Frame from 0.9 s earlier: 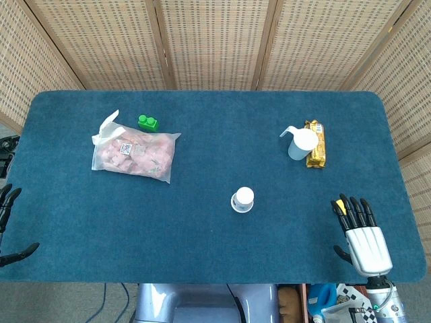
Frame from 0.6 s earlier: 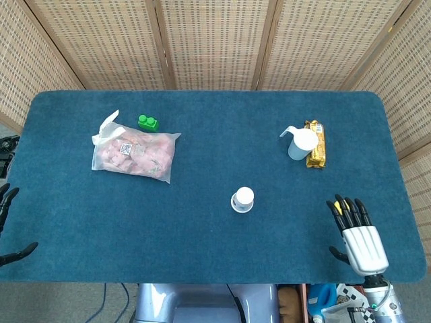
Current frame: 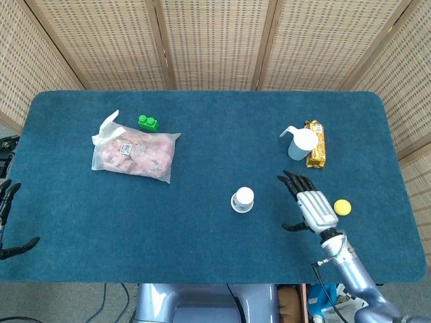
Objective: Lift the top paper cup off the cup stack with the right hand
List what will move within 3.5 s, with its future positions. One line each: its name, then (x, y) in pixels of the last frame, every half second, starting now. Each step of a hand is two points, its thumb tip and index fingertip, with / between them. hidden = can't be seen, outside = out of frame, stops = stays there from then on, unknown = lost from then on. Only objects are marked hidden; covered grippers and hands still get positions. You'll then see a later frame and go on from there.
white paper cup: (243, 199) (243, 199) (243, 199) (242, 199) (240, 199) (239, 197) (258, 191) (279, 199)
right robot hand: (283, 225)/(278, 177) (254, 212)/(250, 172) (244, 211)/(240, 180) (245, 208)/(243, 183) (244, 206)/(242, 185) (244, 205)/(242, 183) (264, 201)/(261, 178) (283, 207)/(282, 185)

